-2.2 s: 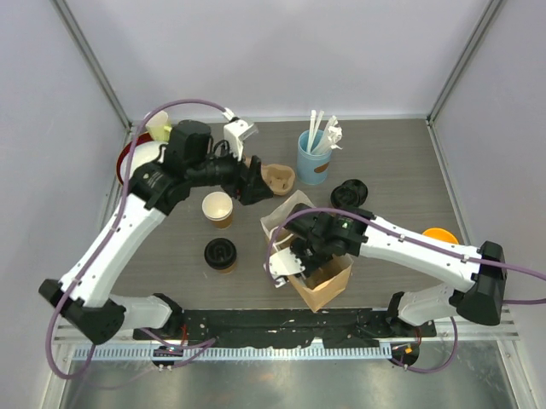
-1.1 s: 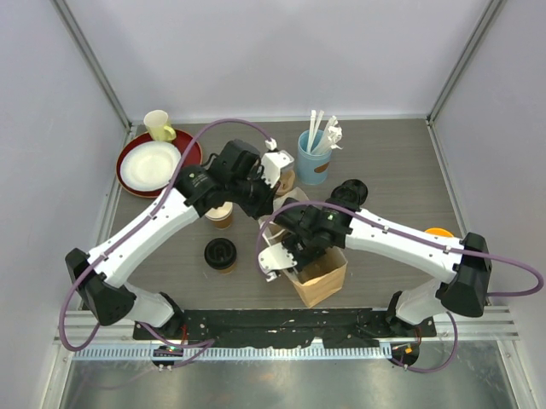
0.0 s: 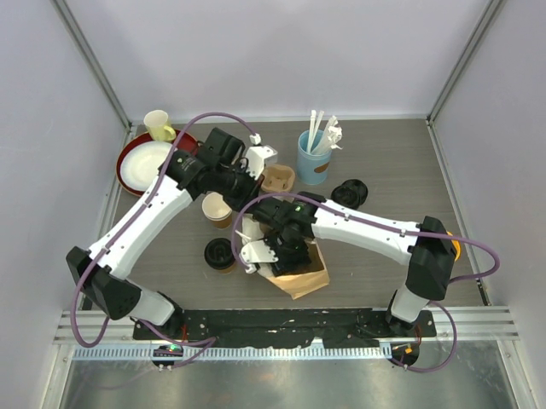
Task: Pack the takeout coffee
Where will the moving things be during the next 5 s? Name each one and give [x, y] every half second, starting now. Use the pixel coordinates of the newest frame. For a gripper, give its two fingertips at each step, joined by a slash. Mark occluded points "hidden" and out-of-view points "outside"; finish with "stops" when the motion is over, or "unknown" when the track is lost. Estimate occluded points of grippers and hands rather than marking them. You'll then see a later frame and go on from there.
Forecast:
brown paper bag: [288, 247] [293, 246] [295, 244] [295, 244] [295, 244] [296, 243] [298, 241] stops
robot's left gripper: [257, 211]/[258, 211] [255, 210]/[255, 210] [256, 208]/[256, 208] [256, 208]/[256, 208] [256, 208]/[256, 208] [256, 208]/[256, 208] [239, 191]/[260, 211] [198, 169]/[225, 191] [192, 205]/[217, 219] [187, 192]/[212, 208] [188, 193]/[212, 209]
robot's right gripper: [296, 267]/[287, 251] [298, 263]/[283, 234] [294, 250]/[284, 215] [282, 225]/[287, 184] [299, 141]/[335, 125] [317, 124]/[353, 122] [331, 122]/[366, 122] [340, 121]/[371, 130] [352, 173]/[377, 187] [351, 191]/[369, 205] [336, 186]/[354, 184]

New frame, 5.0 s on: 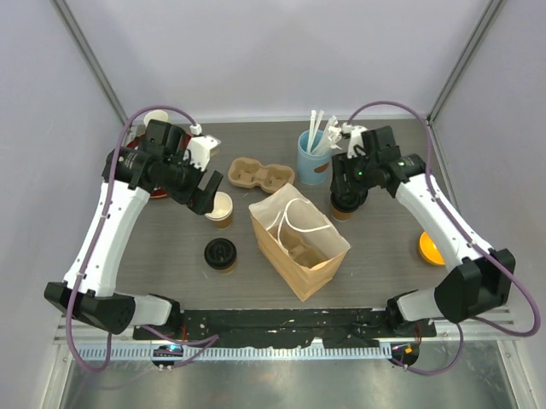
coffee cup with black lid: [344, 203] [344, 203] [344, 203] [344, 203] [342, 201] [337, 178] [330, 127] [284, 163] [283, 178] [287, 189] [294, 202]
robot's left gripper: [188, 193]/[212, 209] [190, 190]/[213, 206] [189, 192]/[213, 208] [189, 192]/[213, 208] [190, 193]/[213, 209] [193, 193]/[216, 208] [223, 181]/[234, 203] [255, 204]/[251, 234] [261, 218]/[254, 241] [262, 218]/[255, 240] [262, 226]/[258, 235]
robot's right gripper: [332, 190]/[350, 185] [333, 205]/[345, 197] [335, 204]/[342, 198] [337, 204]/[342, 199] [335, 205]/[337, 203] [334, 183]/[336, 182] [332, 124]/[334, 123] [280, 167]/[282, 166] [278, 185]/[279, 184] [282, 191]/[284, 189] [287, 200]/[289, 198]

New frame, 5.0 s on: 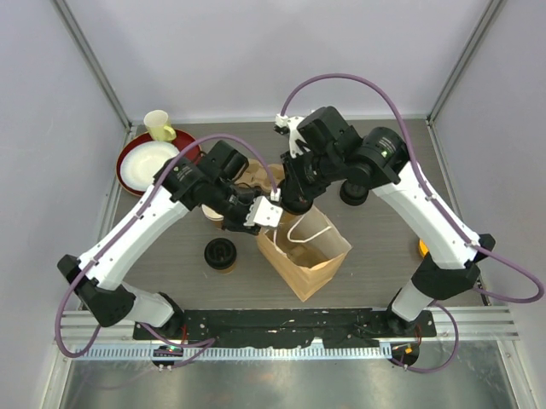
brown paper bag: [301, 241] [299, 234] [295, 235] [291, 235] [288, 235] [285, 233] stops
coffee cup with black lid: [294, 203] [290, 213] [289, 226] [281, 229] [281, 228] [281, 225] [281, 223] [280, 223] [279, 225] [272, 227] [263, 230]
brown cardboard cup carrier: [298, 249] [297, 243] [295, 243] hidden hidden hidden hidden hidden hidden [283, 239] [283, 239]
robot's left gripper: [261, 227]/[259, 235] [259, 233]/[259, 233] [263, 233]/[263, 233] [263, 226]/[256, 247] [239, 208]/[241, 228] [226, 193]/[234, 196] [232, 202]/[240, 203] [232, 206]/[240, 206] [233, 205]/[242, 206] [234, 201]/[242, 203] [235, 196]/[243, 199]
robot's right gripper: [286, 199]/[288, 198] [281, 209]/[283, 208] [278, 223]/[280, 222] [268, 230]/[270, 228] [269, 231]/[271, 230] [270, 223]/[271, 222] [273, 228]/[275, 226] [271, 230]/[272, 228] [270, 235]/[278, 223] [267, 235]/[281, 217] [267, 231]/[283, 210]

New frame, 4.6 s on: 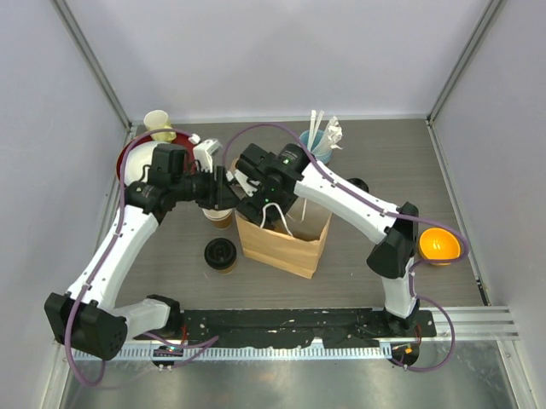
robot's left gripper: [234, 200]/[242, 203] [235, 198]/[243, 201] [231, 195]/[241, 198] [219, 192]/[232, 196] [201, 205]/[217, 214] [195, 215]/[206, 232] [212, 248]/[212, 266] [214, 259]/[213, 274] [219, 261]/[217, 272] [222, 260]/[220, 271] [224, 260]/[223, 263]
robot's right gripper: [267, 235]/[282, 215] [257, 227]/[272, 205] [254, 213]/[271, 188] [252, 192]/[273, 167] [252, 173]/[277, 149] [253, 182]/[277, 160] [261, 182]/[286, 160] [259, 182]/[285, 160] [260, 185]/[286, 164] stops

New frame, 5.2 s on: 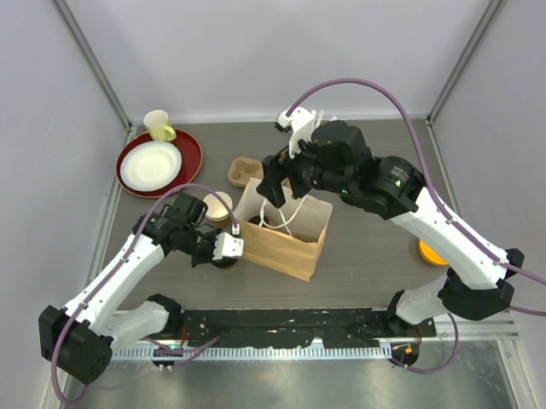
coffee cup with black lid: [224, 255] [224, 254] [224, 253] [224, 253] hidden hidden hidden [224, 253] [225, 255] [205, 243] [197, 219]
robot's left gripper: [224, 261]/[223, 262] [218, 264]/[218, 264] [206, 248]/[207, 253] [174, 225]/[189, 233] [160, 219]/[184, 220] [159, 215]/[183, 214] [159, 215]/[183, 214] [163, 216]/[187, 215] [166, 217]/[189, 215] [161, 200]/[185, 199] [159, 188]/[183, 188]
robot's right gripper: [259, 189]/[283, 169] [258, 190]/[282, 170] [234, 178]/[256, 156] [196, 221]/[207, 192] [212, 287]/[209, 258] [231, 274]/[226, 252] [229, 269]/[226, 252] [226, 267]/[225, 261] [221, 264]/[221, 263] [202, 253]/[202, 252] [186, 230]/[186, 229]

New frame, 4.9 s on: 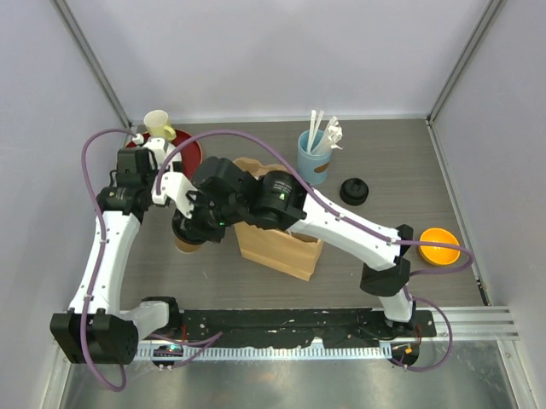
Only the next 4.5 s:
coffee cup with black lid: [189, 232] [224, 178] [265, 164] [298, 201] [303, 218] [304, 225] [302, 228] [302, 233] [304, 238] [305, 240]
robot's left gripper: [160, 193]/[185, 192] [162, 167]/[186, 168] [208, 162]/[222, 173] [244, 197]/[244, 222] [257, 220]/[252, 242] [252, 228]/[249, 237] [255, 230]/[254, 231] stops
robot's right gripper: [190, 235]/[190, 234] [199, 196]/[199, 195] [283, 164]/[284, 163] [287, 200]/[287, 199] [297, 213]/[297, 213] [296, 223]/[297, 223] [288, 227]/[288, 226] [291, 243]/[291, 243] [289, 249]/[296, 240] [279, 238]/[291, 221]

